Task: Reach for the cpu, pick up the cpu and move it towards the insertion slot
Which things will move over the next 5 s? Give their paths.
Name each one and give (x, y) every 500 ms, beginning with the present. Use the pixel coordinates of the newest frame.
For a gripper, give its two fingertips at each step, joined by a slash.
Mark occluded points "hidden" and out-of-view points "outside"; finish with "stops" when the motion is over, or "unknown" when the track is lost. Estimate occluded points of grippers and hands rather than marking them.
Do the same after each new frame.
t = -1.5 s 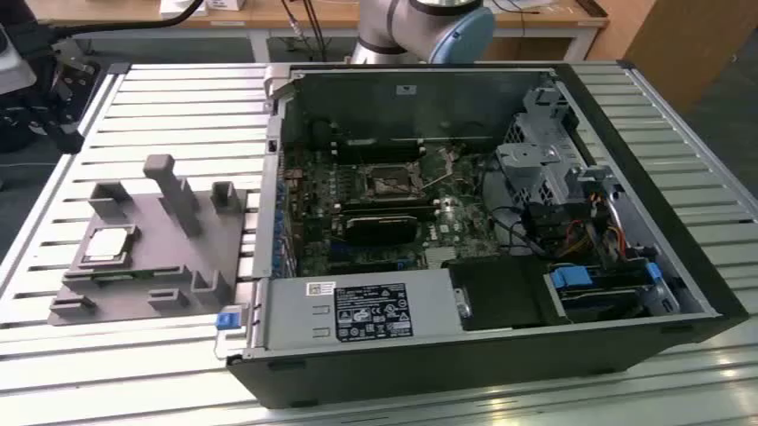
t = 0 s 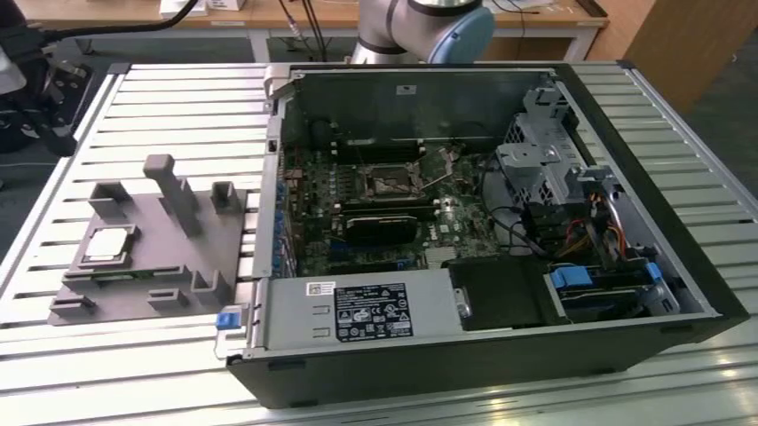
gripper: (68, 151)/(67, 151) (56, 154)/(56, 154) (56, 159)/(52, 159) (67, 167)/(40, 169) (78, 173)/(31, 176) (87, 178)/(26, 181) (90, 186)/(30, 189) (94, 191)/(35, 194) (97, 196)/(39, 200) (100, 201)/(44, 205) (103, 206)/(47, 210)

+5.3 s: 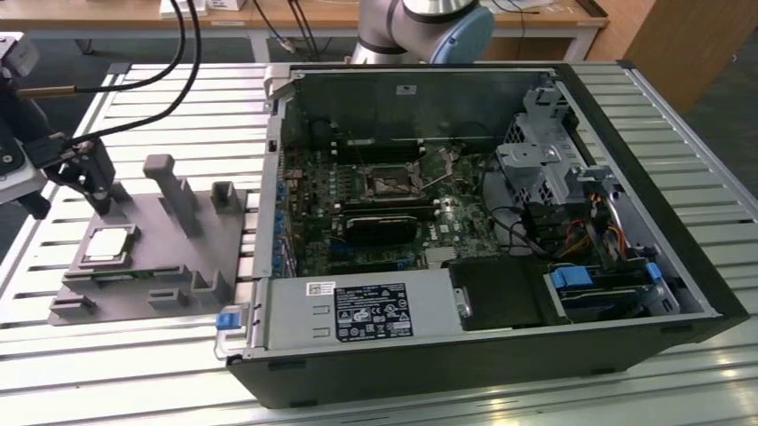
gripper: (105, 209)/(49, 213) (108, 214)/(53, 218) (110, 219)/(57, 222) (112, 223)/(59, 227) (115, 227)/(62, 231) (117, 231)/(66, 235) (120, 236)/(70, 239) (124, 238)/(74, 242) (128, 239)/(79, 243) stops

